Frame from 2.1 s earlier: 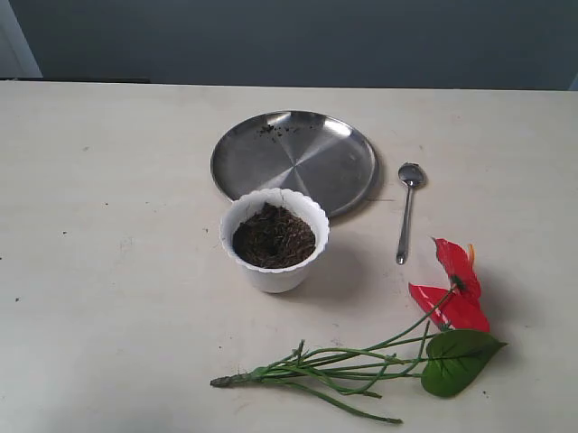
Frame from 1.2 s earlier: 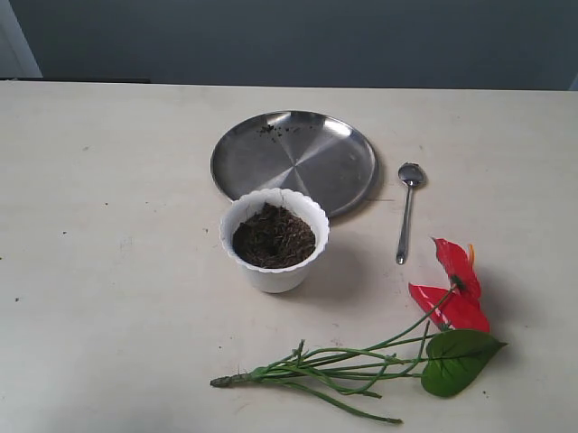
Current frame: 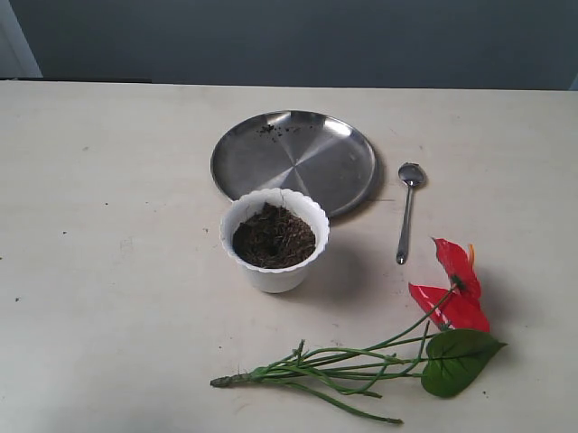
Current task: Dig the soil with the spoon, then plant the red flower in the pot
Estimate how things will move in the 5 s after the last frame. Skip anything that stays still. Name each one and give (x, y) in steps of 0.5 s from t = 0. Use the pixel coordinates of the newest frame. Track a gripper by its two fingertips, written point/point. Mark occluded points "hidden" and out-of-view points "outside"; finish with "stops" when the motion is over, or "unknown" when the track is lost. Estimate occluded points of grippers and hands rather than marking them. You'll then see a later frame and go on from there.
long metal spoon: (406, 209) (406, 209) (406, 209) (406, 209) (406, 210) (406, 212) (385, 192) (349, 160) (403, 96) (450, 88) (437, 94)
robot's right gripper: outside (416, 154)/(433, 154) (407, 212)/(422, 213) (399, 216)/(414, 218) (401, 228)/(416, 230) (408, 233)/(413, 233) (414, 182)/(419, 182) (356, 179)/(361, 180) (396, 144)/(401, 144) (461, 132)/(467, 131) (486, 102)/(489, 96)

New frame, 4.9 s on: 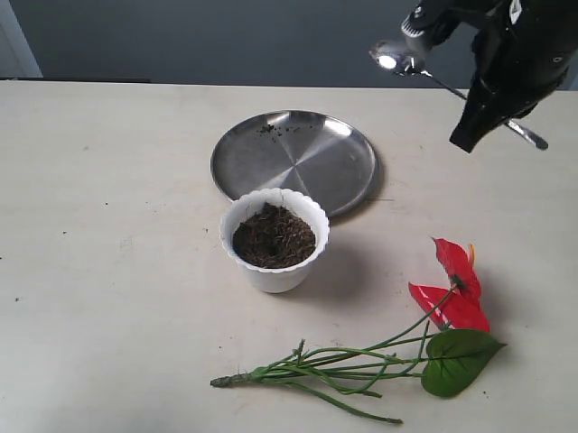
long metal spoon: (452, 90) (377, 110) (361, 139) (345, 167) (333, 181) (323, 185) (314, 189) (326, 213) (327, 193) (317, 211) (322, 173)
robot's right gripper: (490, 115)/(493, 110) (431, 98)/(431, 92) (399, 134)/(396, 128) (379, 156)/(375, 151) (374, 158)/(369, 154) (329, 172)/(324, 169) (340, 174)/(335, 170) (358, 196)/(353, 192) (358, 170)/(353, 165) (347, 189)/(342, 185) (356, 157)/(352, 152)

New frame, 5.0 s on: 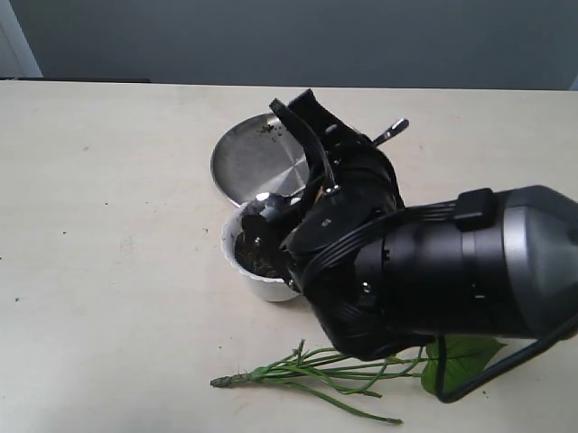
long metal spoon: (322, 173) (325, 172) (337, 134) (319, 116) (292, 133) (288, 154) (285, 170) stops
robot's right gripper: (356, 157)/(352, 152) (365, 181)/(361, 176) (403, 132)/(404, 126) (364, 88)/(368, 84) (312, 151)/(315, 148) (318, 180)/(320, 177) (312, 187)/(330, 168) (350, 135)/(379, 118) (372, 316)/(395, 303) (334, 426)/(369, 415) (314, 403)/(372, 415)

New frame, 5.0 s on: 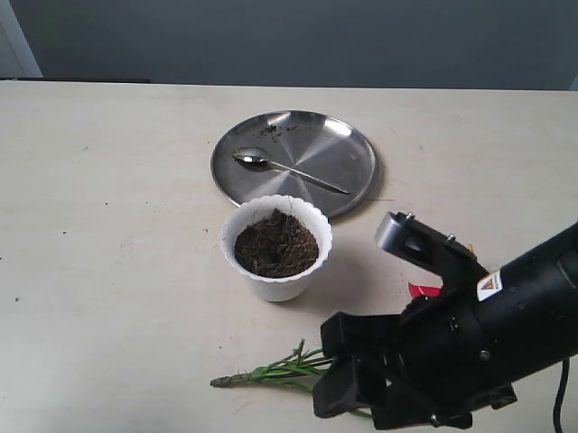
red flower with green stems and leaf: (393, 345) (393, 345) (393, 345) (393, 345) (392, 345) (391, 346) (396, 344) (426, 328) (480, 189) (461, 128) (417, 113)
robot's right gripper: (314, 403)/(372, 415) outside outside/(446, 386) (405, 397)/(395, 325) (376, 397)/(364, 330) (375, 402)/(360, 339) (363, 398)/(354, 360) (375, 367)/(373, 359) (467, 212)/(464, 205) (425, 154)/(421, 148) (388, 132)/(384, 127)

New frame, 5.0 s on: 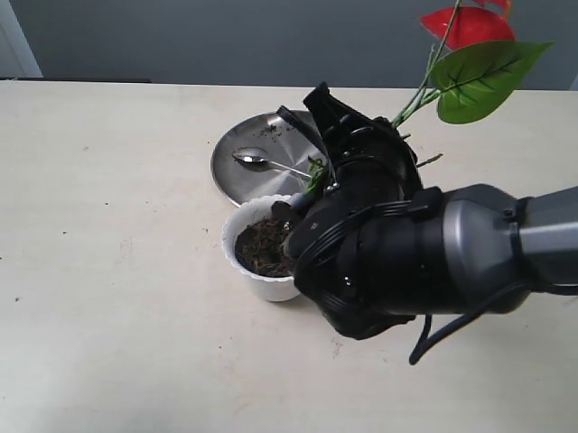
white pot of soil: (276, 247) (285, 244) stops
red flower with green stems and leaf: (417, 113) (399, 115) (403, 124) (405, 133) (403, 141) (405, 124) (413, 113) (407, 117) (389, 114) (367, 112) (353, 111)
robot's right gripper: (388, 132)/(384, 127) (369, 139)/(364, 134) (365, 145)/(361, 140) (367, 161)/(363, 156) (367, 171)/(363, 166) (366, 149)/(361, 143) (372, 140)/(368, 134) (378, 156)/(373, 151) (375, 151)/(368, 147) (345, 160)/(338, 158) (331, 161)/(325, 158)

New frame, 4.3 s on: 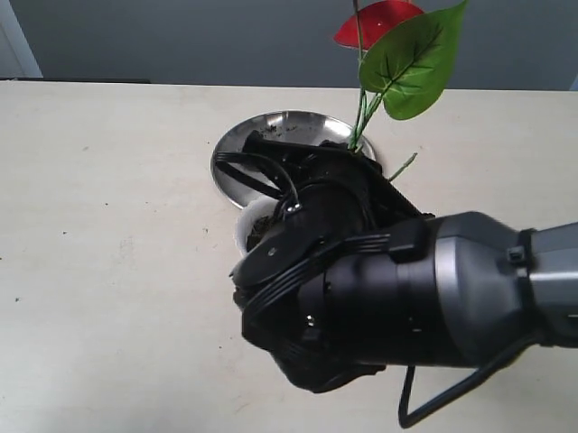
white pot of soil: (289, 245) (286, 245) (284, 245) (282, 245) (282, 245) (282, 245) (277, 252) (270, 263) (271, 264) (280, 255) (288, 245)
red flower with green stems and leaf: (372, 113) (359, 112) (345, 111) (337, 112) (345, 116) (346, 117) (342, 123) (333, 133) (327, 133) (331, 117) (336, 101)
robot's right gripper: (350, 158)/(344, 155) (336, 163)/(329, 160) (319, 154)/(313, 151) (310, 152)/(304, 149) (318, 162)/(312, 159) (318, 163)/(311, 160) (316, 167)/(309, 164) (307, 182)/(300, 180) (305, 176)/(299, 173) (315, 156)/(309, 153) (314, 139)/(307, 136)

